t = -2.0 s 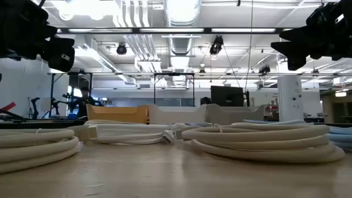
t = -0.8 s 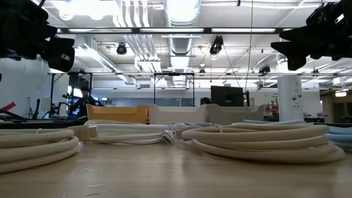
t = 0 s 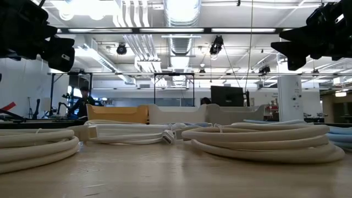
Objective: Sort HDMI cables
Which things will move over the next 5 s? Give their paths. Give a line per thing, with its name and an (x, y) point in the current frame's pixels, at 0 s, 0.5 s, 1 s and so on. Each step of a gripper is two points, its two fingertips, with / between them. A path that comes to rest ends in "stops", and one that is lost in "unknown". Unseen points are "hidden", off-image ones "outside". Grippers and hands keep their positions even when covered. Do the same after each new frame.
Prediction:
robot's left gripper: (73, 52)/(58, 42) (73, 52)/(58, 42) (73, 52)/(58, 42) (73, 52)/(58, 42) (73, 52)/(58, 42) (73, 52)/(58, 42) (73, 52)/(57, 42) (65, 51)/(47, 38) (91, 56)/(87, 51) (92, 60)/(93, 54) (96, 74)/(100, 70)
robot's right gripper: (279, 35)/(271, 45) (279, 35)/(271, 45) (279, 35)/(271, 45) (279, 35)/(271, 45) (279, 35)/(271, 45) (279, 35)/(271, 45) (279, 35)/(271, 45) (279, 34)/(271, 43) (279, 25)/(271, 35) (269, 44)/(272, 51) (260, 37)/(261, 46)

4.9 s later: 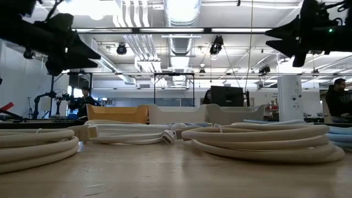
beige coiled HDMI cable: (109, 127) (109, 127) (109, 127) (108, 125) (113, 108) (119, 95) (123, 92) (119, 106) (117, 113) stops
robot's left gripper: (96, 71)/(99, 65) (99, 91)/(105, 88) (93, 114)/(100, 115) (92, 127)/(93, 127) (110, 86)/(110, 86) (110, 70)/(110, 70) (122, 77)/(123, 77) (114, 93)/(115, 93) (112, 95)/(116, 98) (132, 82)/(135, 82) (131, 73)/(128, 67)
robot's right gripper: (263, 35)/(264, 43) (244, 37)/(247, 45) (225, 50)/(229, 56) (206, 60)/(212, 64) (196, 62)/(201, 65) (194, 62)/(200, 65) (195, 63)/(200, 65) stops

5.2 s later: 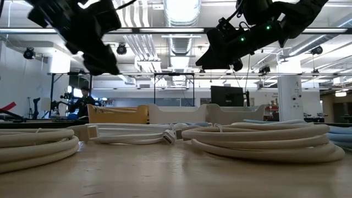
beige coiled HDMI cable: (34, 150) (36, 149) (37, 148) (55, 125) (104, 73) (118, 83) (121, 105) (119, 109) stops
robot's left gripper: (116, 70)/(111, 61) (68, 106)/(55, 91) (46, 147)/(27, 146) (67, 105)/(65, 105) (103, 50)/(104, 51) (112, 72)/(113, 73) (114, 98)/(115, 99) (113, 97)/(117, 100) (124, 78)/(129, 78) (157, 63)/(156, 59) (159, 64)/(159, 60)
robot's right gripper: (195, 65)/(201, 68) (196, 65)/(201, 68) (196, 66)/(201, 69) (196, 66)/(201, 69) (196, 66)/(201, 69) (196, 66)/(201, 69) (196, 66)/(201, 69) (196, 67)/(202, 70) (197, 68)/(203, 71) (200, 73)/(202, 80) (204, 63)/(203, 72)

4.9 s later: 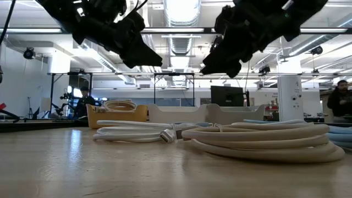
beige coiled HDMI cable: (264, 143) (264, 143) (264, 142) (264, 142) (259, 139) (253, 136) (230, 118) (187, 86) (183, 82) stops
robot's left gripper: (158, 65)/(159, 61) (164, 54)/(164, 51) (165, 52)/(165, 49) (164, 54)/(164, 50) (163, 57)/(163, 52) (161, 60)/(162, 56) (160, 60)/(162, 54) (157, 57)/(157, 47) (152, 71)/(154, 64) (153, 69)/(155, 62) (154, 67)/(155, 59)
robot's right gripper: (203, 63)/(201, 72) (211, 58)/(209, 68) (232, 73)/(226, 83) (242, 126)/(233, 128) (219, 115)/(209, 113) (226, 151)/(214, 146) (204, 115)/(202, 114) (182, 65)/(182, 63) (181, 64)/(181, 62) (177, 63)/(178, 61) (177, 63)/(178, 61)

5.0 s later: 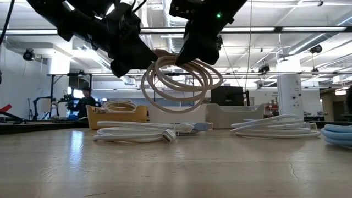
beige coiled HDMI cable: (181, 82) (180, 82) (165, 72) (157, 71) (149, 69) (134, 81) (130, 98) (126, 103) (122, 104) stops
white plastic bin: (177, 117) (177, 117) (177, 117) (177, 117) (177, 117) (177, 117) (183, 117) stops
robot's left gripper: (154, 67)/(155, 59) (154, 65)/(155, 57) (155, 64)/(156, 56) (155, 64)/(155, 63) (152, 57)/(152, 56) (129, 68)/(129, 68) (130, 97)/(131, 97) (118, 103)/(120, 102) (111, 99)/(115, 98) (107, 93)/(114, 92) (117, 66)/(120, 59)
robot's right gripper: (177, 63)/(178, 61) (177, 63)/(178, 61) (166, 52)/(167, 50) (167, 54)/(168, 51) (169, 53)/(172, 48) (173, 48)/(177, 42) (174, 49)/(177, 43) (174, 49)/(177, 43) (169, 51)/(172, 46) (185, 52)/(187, 49) (211, 65)/(210, 67)

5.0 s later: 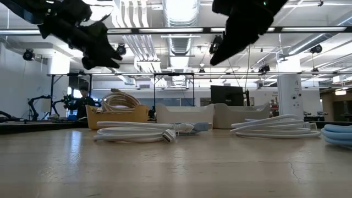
blue coiled HDMI cable: (185, 128) (185, 128) (183, 128) (179, 121) (183, 99) (186, 76) (189, 75) (186, 105) (182, 111) stops
robot's left gripper: (116, 67)/(119, 61) (127, 60)/(125, 49) (122, 71)/(120, 60) (121, 73)/(119, 61) (121, 73)/(119, 62) (121, 74)/(120, 63) (121, 75)/(121, 64) stops
robot's right gripper: (212, 63)/(211, 65) (182, 100)/(181, 100) (173, 131)/(174, 129) (170, 131)/(171, 130) (177, 133)/(178, 132) (185, 82)/(185, 82) (181, 77)/(182, 76) (179, 109)/(179, 108) (176, 114)/(178, 111) (178, 106)/(182, 102) (213, 89)/(216, 87)

